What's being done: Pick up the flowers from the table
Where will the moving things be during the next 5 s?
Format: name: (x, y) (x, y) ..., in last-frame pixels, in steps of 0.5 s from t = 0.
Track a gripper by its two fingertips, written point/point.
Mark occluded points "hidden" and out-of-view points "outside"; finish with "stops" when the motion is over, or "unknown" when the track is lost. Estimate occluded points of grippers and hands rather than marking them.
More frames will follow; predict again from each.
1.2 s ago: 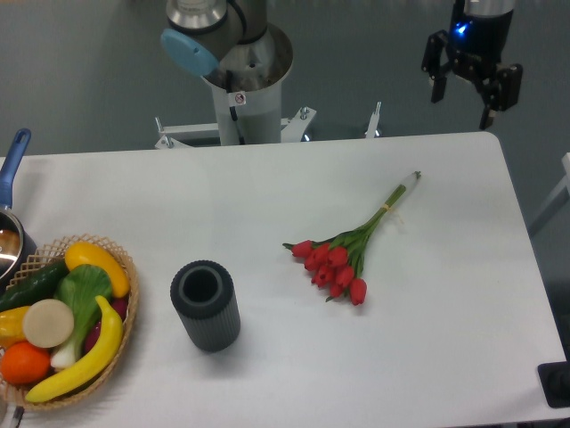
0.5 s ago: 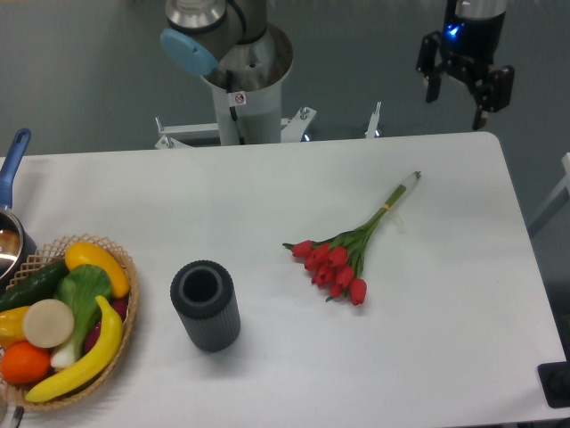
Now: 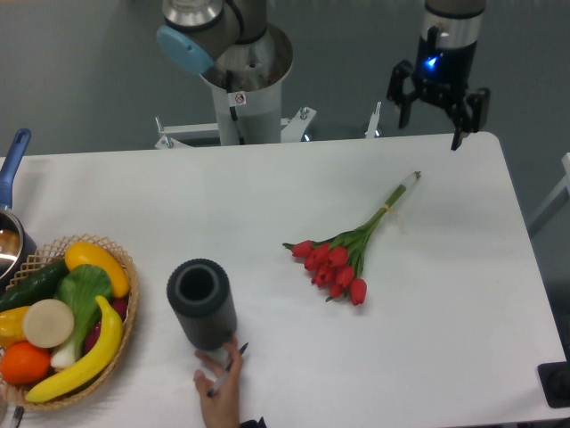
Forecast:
dark grey ribbed vase: (202, 304) (183, 303) stops
gripper: (451, 149)/(402, 129) (421, 170)/(372, 152) (402, 198)/(359, 178) (403, 216)/(364, 192) (392, 229)/(357, 203) (386, 236)/(352, 209) (381, 235)/(360, 218) (376, 232)/(366, 223) (378, 231)/(371, 226) (391, 232)/(383, 227) (369, 227)/(359, 222)

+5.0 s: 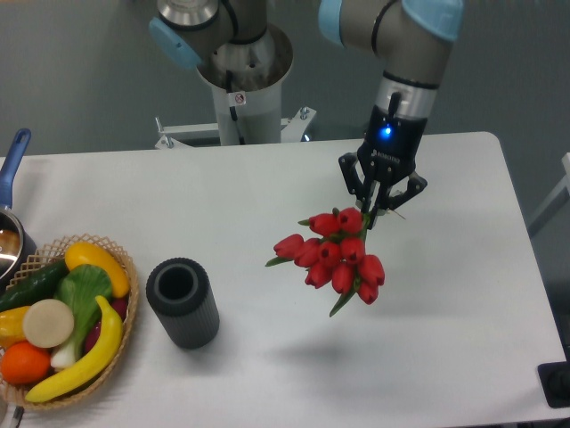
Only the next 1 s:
bunch of red tulips: (338, 251) (359, 224) (379, 197)
gripper: (369, 227)/(359, 222) (375, 210)/(363, 206) (388, 198)/(375, 193)

